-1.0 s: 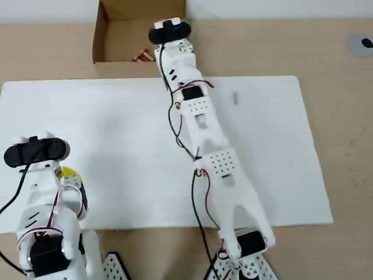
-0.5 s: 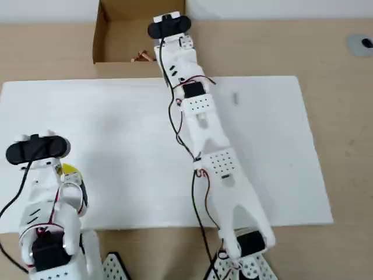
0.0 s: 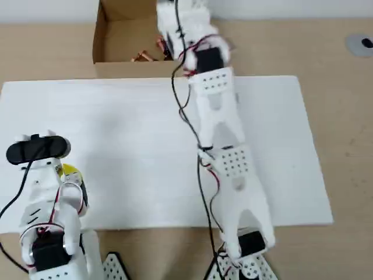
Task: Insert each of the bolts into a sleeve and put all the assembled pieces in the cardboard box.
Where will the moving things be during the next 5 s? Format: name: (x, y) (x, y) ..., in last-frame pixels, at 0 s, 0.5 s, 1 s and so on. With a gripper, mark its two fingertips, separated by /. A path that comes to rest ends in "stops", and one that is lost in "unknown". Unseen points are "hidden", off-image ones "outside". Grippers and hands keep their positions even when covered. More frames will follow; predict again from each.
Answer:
left gripper: (52, 151)/(64, 149) (56, 152)/(67, 150) (58, 153)/(70, 151) stops
right gripper: (170, 33)/(186, 29) (200, 27)/(215, 23) (222, 81)/(236, 78) (232, 158)/(246, 155) (225, 161)/(238, 157) (228, 154)/(241, 151) (233, 149)/(245, 146) stops

